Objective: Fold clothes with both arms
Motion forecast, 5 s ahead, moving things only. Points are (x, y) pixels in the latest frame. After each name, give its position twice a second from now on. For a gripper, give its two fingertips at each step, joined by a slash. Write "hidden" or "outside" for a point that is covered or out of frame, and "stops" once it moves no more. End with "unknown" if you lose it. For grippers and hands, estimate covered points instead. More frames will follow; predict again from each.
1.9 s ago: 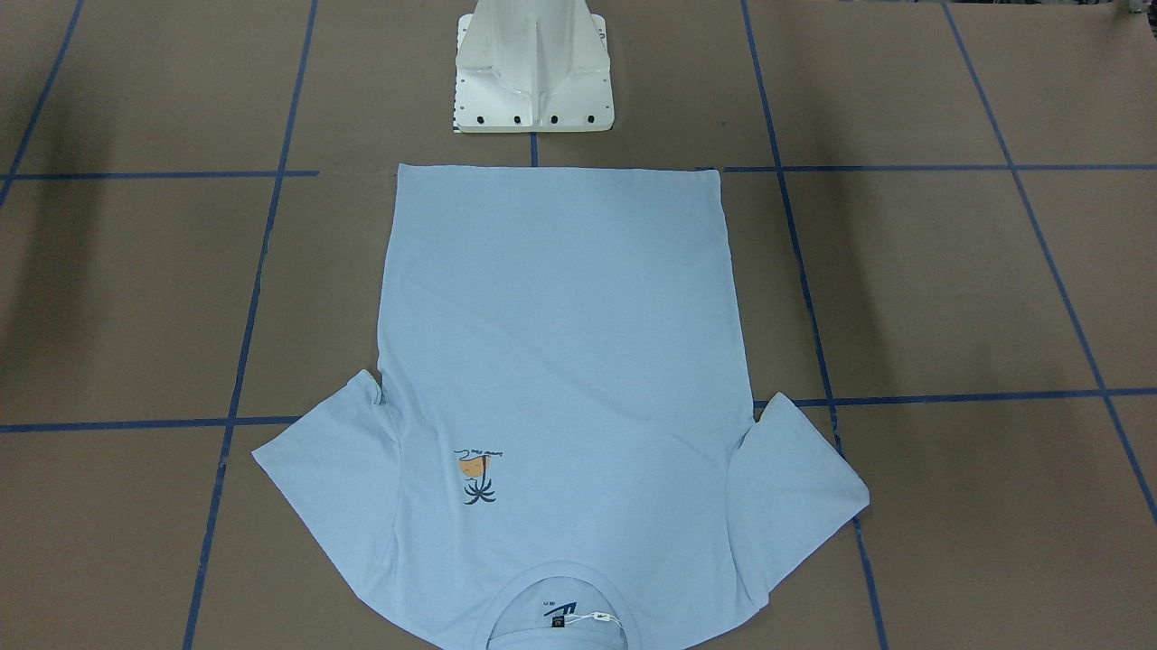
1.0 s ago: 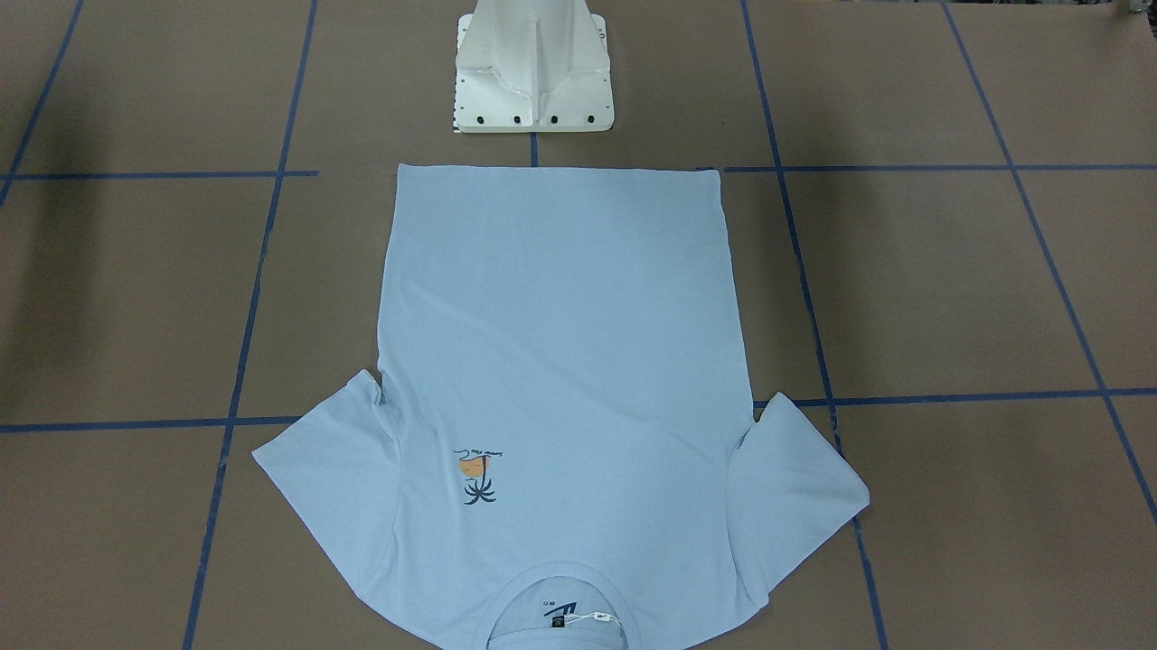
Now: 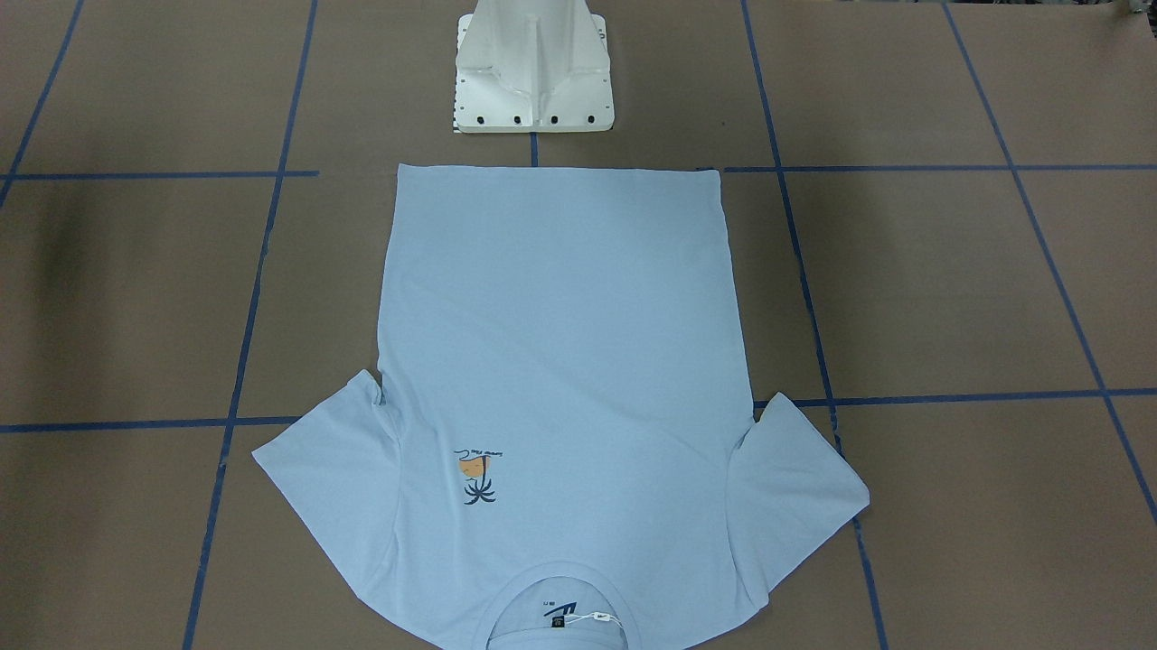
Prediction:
robot's right gripper: outside (87, 405)/(15, 410) (243, 440)/(196, 438) (269, 457)/(229, 454) (273, 471)/(237, 469) (277, 471)/(244, 469) (280, 468)/(253, 467) (283, 464)/(282, 464) (370, 466)/(369, 466) (457, 471)/(456, 471) (511, 463)/(470, 459)

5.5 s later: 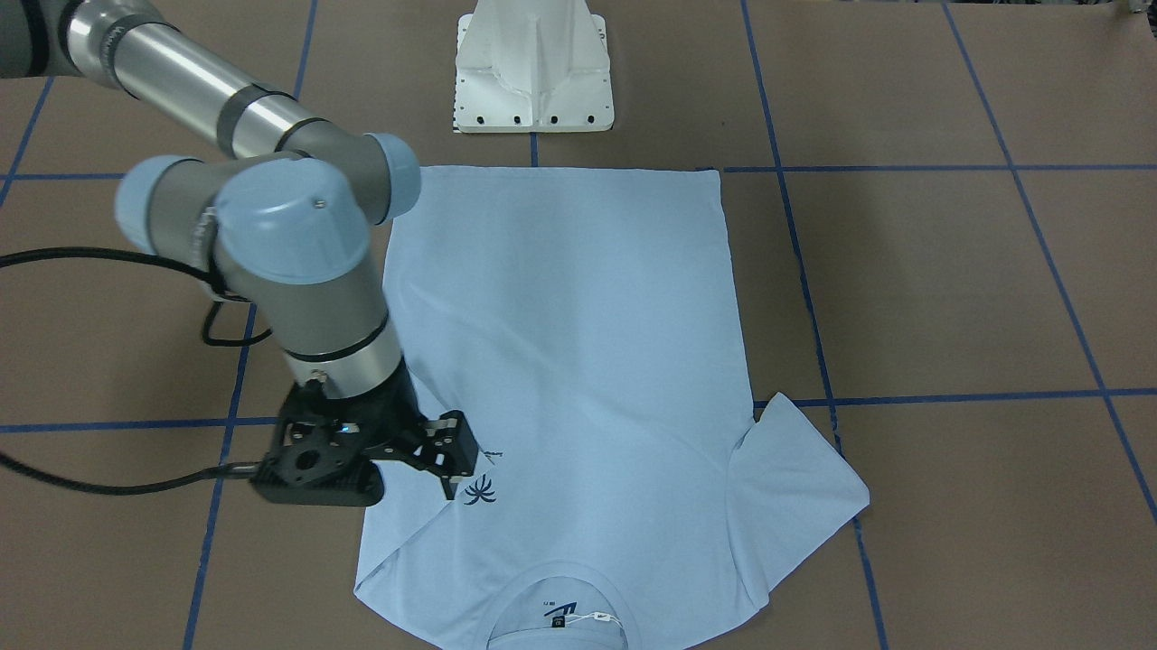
robot's left gripper: outside (1116, 394)/(1030, 366) (985, 478)/(929, 468) (912, 499)/(863, 493) (884, 499)/(845, 495) (869, 498)/(852, 496) (848, 498)/(847, 498) (768, 478)/(767, 477) (700, 473)/(699, 473) (679, 483)/(678, 483) (684, 460)/(653, 457)
robot's right gripper: (443, 492)/(354, 490) (188, 482)/(86, 496) (106, 465)/(4, 482) (99, 463)/outside (98, 463)/outside (98, 463)/outside (98, 463)/outside (97, 462)/outside (98, 460)/outside (108, 457)/(9, 473) (175, 420)/(84, 430)

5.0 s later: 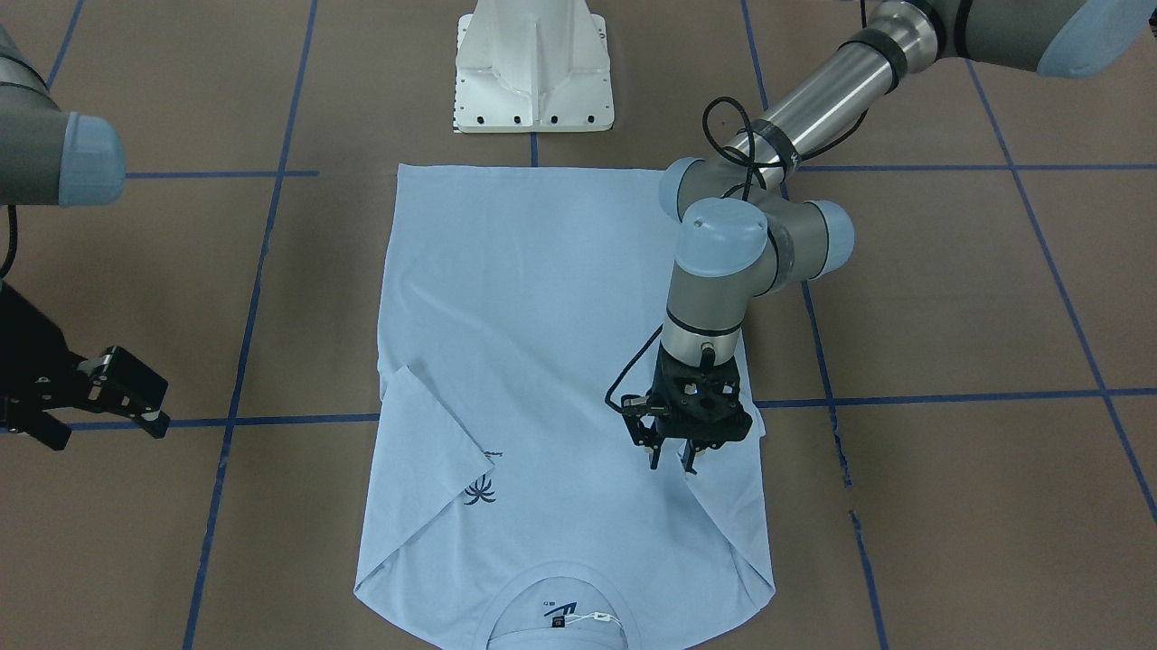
robot's left gripper: (683, 466)/(656, 464) (710, 402)/(641, 389) (708, 322)/(642, 304) (724, 227)/(669, 219) (717, 194)/(686, 195) (725, 182)/(696, 183) (720, 179)/(696, 180) (702, 174)/(701, 175) (690, 169)/(690, 169) (683, 164)/(682, 164) (682, 163)/(682, 163)
robot's right gripper: (164, 428)/(71, 440) (289, 317)/(213, 319) (386, 226)/(325, 222) (411, 165)/(371, 156) (416, 155)/(380, 147) (416, 154)/(380, 147) (417, 153)/(381, 146) (419, 152)/(384, 145) (420, 159)/(393, 151) (412, 169)/(383, 159) (408, 176)/(383, 168)

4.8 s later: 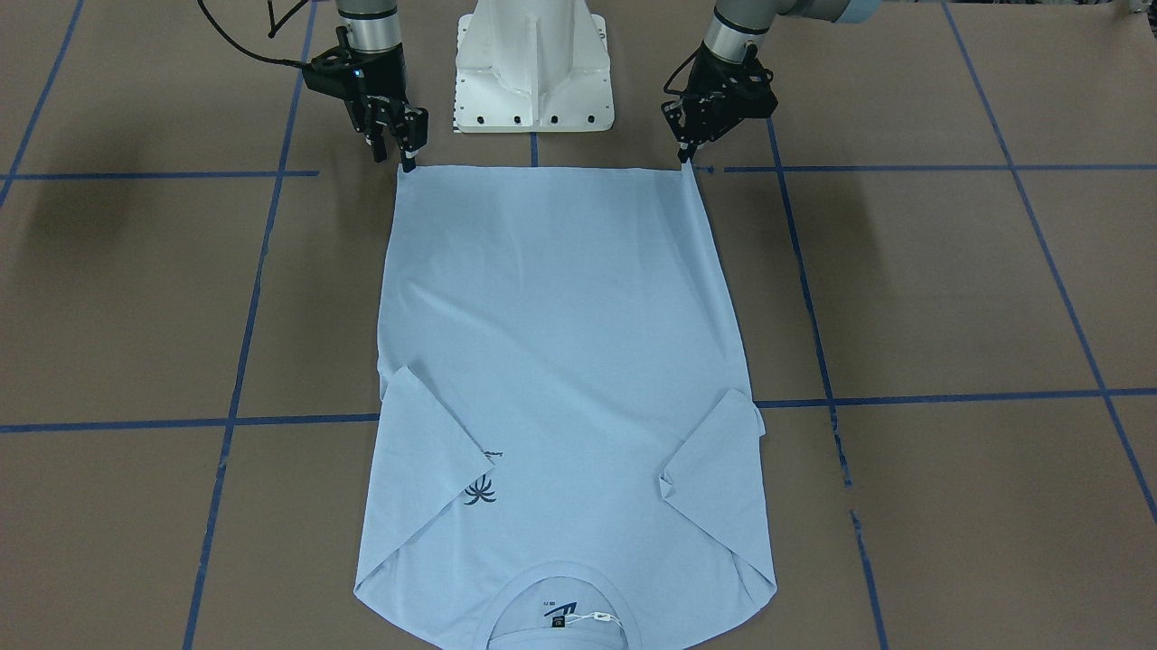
light blue T-shirt: (562, 415) (562, 415) (562, 415) (559, 400) (554, 380) (551, 367) (550, 368) (550, 368) (554, 377) (558, 387) (559, 393)
robot's left gripper: (682, 163)/(682, 163) (682, 163)/(681, 163) (681, 163)/(681, 163) (681, 162)/(680, 162) (669, 152)/(668, 152) (671, 41)/(671, 41) (691, 39)/(690, 39) (744, 176)/(743, 176) (765, 328)/(764, 328) (748, 426)/(747, 426) (755, 460)/(755, 460)
robot's right gripper: (410, 174)/(383, 165) (406, 180)/(383, 172) (413, 181)/(392, 173) (413, 181)/(401, 177) (405, 173)/(404, 173) (371, 75)/(371, 74) (361, 83)/(360, 83) (333, 207)/(332, 206) (341, 344)/(339, 344) (370, 441)/(369, 440) (369, 485)/(368, 484)

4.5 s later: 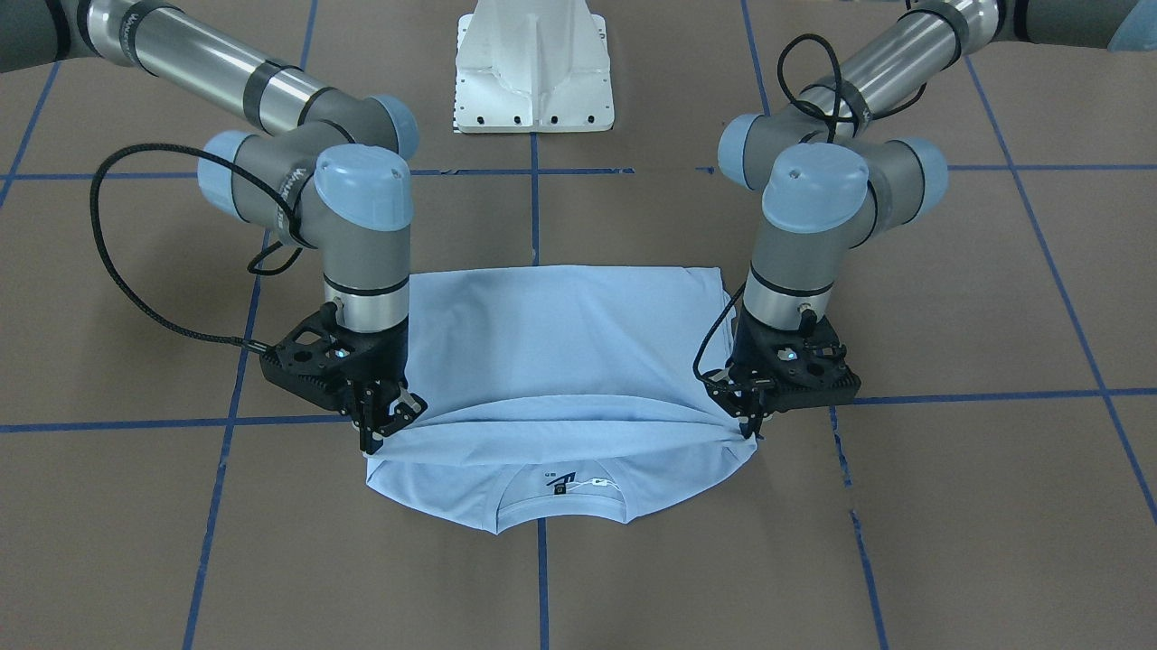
light blue T-shirt: (559, 388) (559, 394) (559, 399) (559, 399) (559, 399) (559, 399) (559, 399) (563, 401) (601, 416) (639, 432) (694, 467)
robot's left gripper: (749, 431)/(747, 431) (756, 461)/(755, 461) (761, 461)/(759, 461) (804, 413)/(742, 406) (767, 309)/(708, 302) (732, 293)/(704, 292) (730, 288)/(704, 287) (721, 284)/(702, 283) (727, 289)/(727, 289) (833, 381)/(832, 381) (927, 539)/(926, 539)
robot's right gripper: (371, 447)/(370, 447) (368, 486)/(367, 485) (359, 498)/(350, 493) (376, 506)/(321, 486) (383, 503)/(314, 481) stops

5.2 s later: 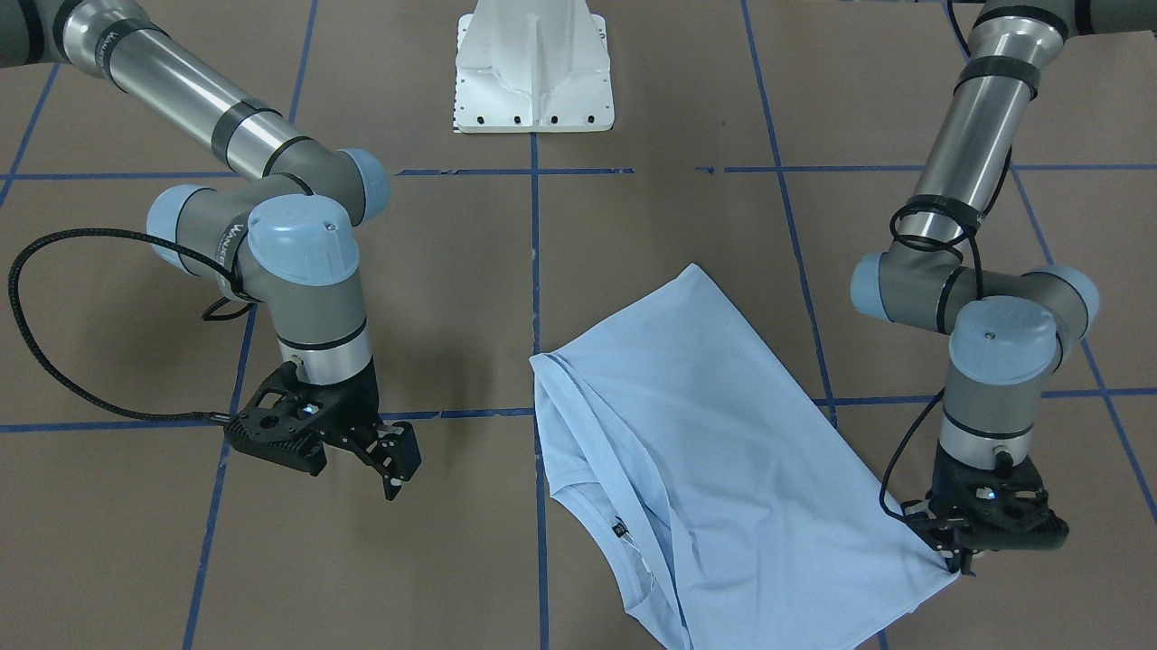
robot's left gripper: (959, 567)/(953, 567) (969, 543)/(899, 533) (970, 538)/(888, 525) (971, 537)/(889, 524) (975, 534)/(894, 522) stops
robot's right gripper: (393, 495)/(324, 473) (476, 474)/(410, 453) (561, 435)/(504, 421) (590, 388)/(547, 394) (591, 375)/(567, 389) (580, 381)/(559, 394) (566, 387)/(546, 401) (556, 390)/(551, 393) (528, 385)/(528, 385) (544, 374)/(532, 380) (589, 366)/(550, 386)

